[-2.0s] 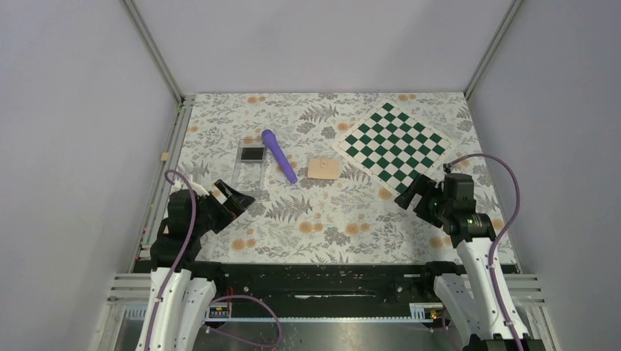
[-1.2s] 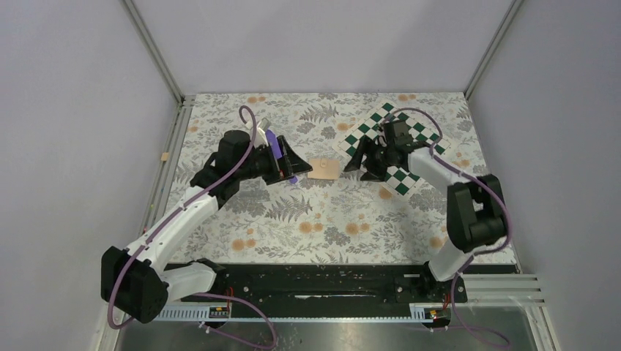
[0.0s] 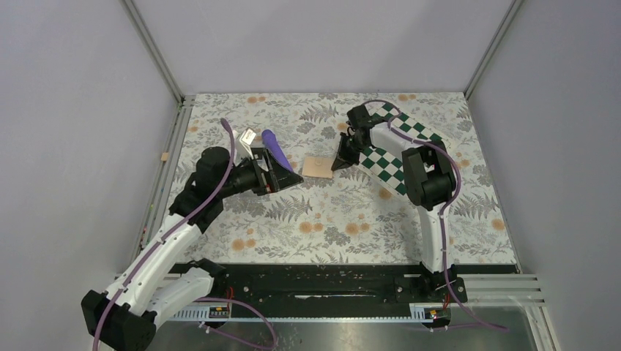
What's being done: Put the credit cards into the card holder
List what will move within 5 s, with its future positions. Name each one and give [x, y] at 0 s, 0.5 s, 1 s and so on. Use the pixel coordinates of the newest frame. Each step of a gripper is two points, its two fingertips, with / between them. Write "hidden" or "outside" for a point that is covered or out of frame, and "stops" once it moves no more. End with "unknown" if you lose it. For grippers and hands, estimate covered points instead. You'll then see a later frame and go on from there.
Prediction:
tan card holder: [318, 167] [317, 166] [317, 166] [317, 166] [318, 169] [325, 186] [332, 203] [337, 218] [335, 220] [333, 219] [332, 214]
robot's left gripper: [288, 182]/[302, 178] [283, 190]/[299, 186] [291, 183]/[309, 175] [299, 171]/[312, 167] [303, 170]/[315, 165] [313, 189]/[324, 185] [318, 229]/[335, 226] [303, 219]/[325, 217] [320, 215]/[337, 212] [326, 230]/[329, 229] [326, 223]/[327, 223]
robot's right gripper: [333, 169]/[333, 169] [337, 184]/[337, 184] [332, 181]/[342, 186] [326, 173]/[336, 179] [323, 167]/[332, 174] [332, 183]/[341, 190] [342, 199]/[353, 205] [350, 214]/[361, 220] [339, 214]/[348, 222] [339, 208]/[343, 212] [338, 211]/[349, 220]

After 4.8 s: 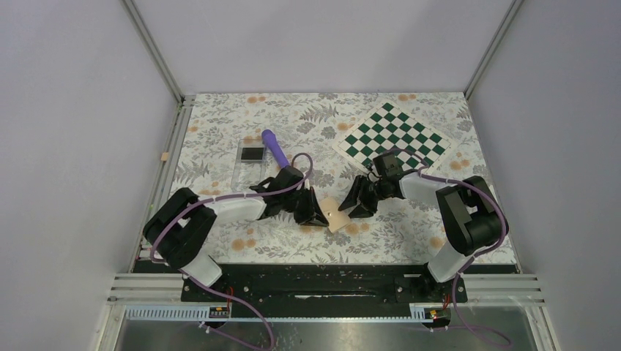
tan card holder: [333, 214] [332, 214] [335, 211] [341, 213] [358, 226] [361, 229] stops
robot's left gripper: [328, 223]/[328, 223] [325, 224]/[326, 224] [326, 222]/[327, 222] [308, 217]/[323, 214] [322, 215]/[342, 214] [341, 227]/[360, 230] [342, 229]/[358, 231] [348, 228]/[356, 228] [322, 231]/[338, 230] [330, 228]/[347, 224] [339, 237]/[348, 235]
robot's right gripper: [339, 209]/[348, 216] [333, 211]/[342, 221] [332, 207]/[334, 213] [343, 213]/[343, 213] [357, 227]/[357, 227] [362, 229]/[362, 229] stops

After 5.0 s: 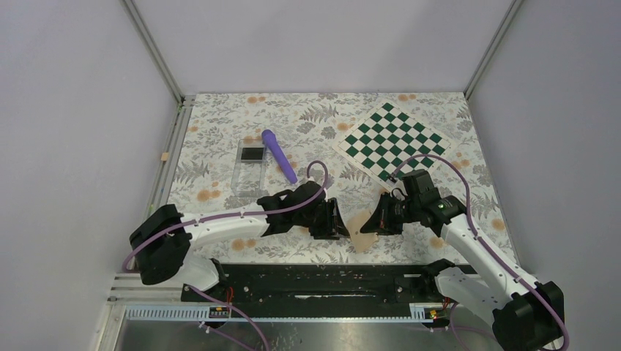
tan card holder: [363, 231] [362, 230] [358, 229] [312, 209] [307, 223] [325, 253] [323, 253] [318, 241] [319, 239] [324, 240] [329, 240]
robot's left gripper: [340, 237]/[349, 235] [342, 235]/[348, 234] [342, 232]/[342, 231] [317, 203]/[317, 204] [305, 209]/[305, 209] [317, 230]/[318, 231] [320, 226]/[320, 227] [318, 219]/[318, 220] [317, 219]/[318, 219] [321, 217]/[321, 217] [313, 203]/[325, 218]
robot's right gripper: [362, 231]/[362, 231] [362, 231]/[362, 231] [358, 226]/[363, 229] [355, 202]/[373, 200] [350, 209]/[359, 194] [332, 225]/[329, 201] [325, 238]/[317, 219] [327, 242]/[321, 228] [331, 247]/[327, 233] [327, 239]/[328, 226] [326, 224]/[326, 224]

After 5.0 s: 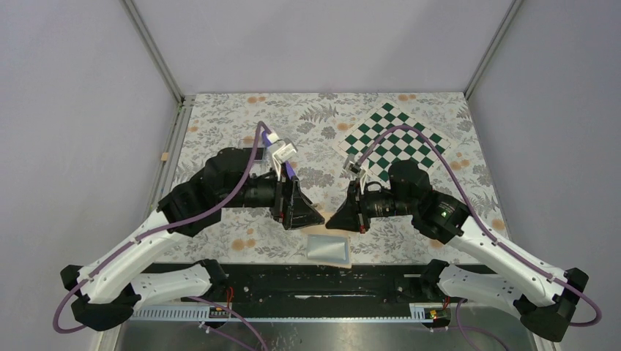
tan card holder: [329, 239] [331, 226] [329, 217] [328, 219] [324, 222] [321, 225] [317, 231] [314, 236] [315, 227] [314, 212] [311, 215]
robot's left gripper: [312, 203]/[324, 217] [279, 213]/[299, 214] [295, 225]/[310, 224] [301, 219]/[313, 220] [313, 211]/[319, 214] [314, 216]/[314, 216] [311, 218]/[311, 219] [312, 228]/[312, 228] [306, 224]/[313, 233] [313, 231]/[313, 232] [308, 236]/[308, 236]
robot's right gripper: [326, 223]/[326, 223] [333, 207]/[333, 207] [330, 203]/[330, 203] [329, 204]/[329, 204] [325, 206]/[325, 206] [325, 207]/[330, 207] [331, 219]/[341, 209] [321, 229]/[328, 218] [318, 222]/[318, 222] [320, 201]/[320, 201] [322, 210]/[332, 205]

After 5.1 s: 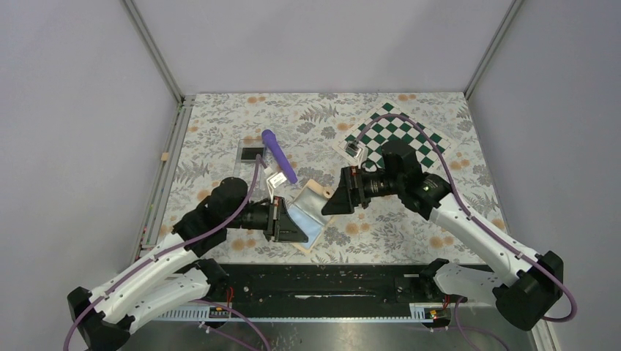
tan card holder: [310, 216] [312, 222] [313, 221] [315, 215] [318, 212] [324, 215] [331, 221] [336, 227] stops
robot's left gripper: [308, 238]/[308, 238] [308, 245]/[308, 246] [306, 245]/[306, 246] [309, 234]/[309, 235] [281, 208]/[298, 219] [282, 201]/[304, 209] [291, 202]/[310, 211] [292, 202]/[311, 211] [288, 206]/[310, 210] [265, 194]/[289, 188] [250, 183]/[271, 178]
robot's right gripper: [322, 211]/[332, 206] [317, 213]/[319, 212] [317, 214]/[317, 214] [320, 213]/[320, 213] [319, 207]/[319, 207] [324, 211]/[324, 211] [336, 216]/[336, 216] [344, 216]/[359, 227] [349, 210]/[362, 215] [342, 223]/[353, 227] [341, 225]/[352, 230]

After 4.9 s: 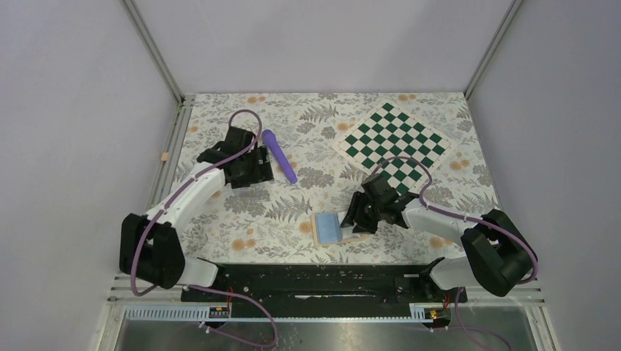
clear plastic box with dark cards: [249, 166] [249, 166] [270, 167] [291, 170] [312, 179] [314, 181] [314, 181] [312, 167] [324, 188] [325, 192] [315, 195]
purple toy microphone: [278, 155] [278, 155] [299, 151] [322, 149] [354, 152] hidden [391, 167] stops
robot's left gripper: [250, 184]/[272, 178] [259, 182]/[268, 181] [274, 185]/[275, 185] [290, 190]/[290, 190] [302, 200]/[303, 200] [290, 195]/[308, 207] [282, 190]/[307, 199] [278, 198]/[303, 205] [276, 200]/[302, 204] [281, 199]/[307, 201] [308, 193]/[325, 192]
robot's right gripper: [341, 225]/[353, 230] [337, 218]/[347, 223] [335, 214]/[345, 219] [337, 213]/[348, 217] [343, 195]/[360, 201] [335, 174]/[354, 176] [333, 165]/[346, 165] [336, 170]/[336, 170] [351, 188]/[351, 188] [346, 194]/[354, 194] [341, 195]/[346, 195]

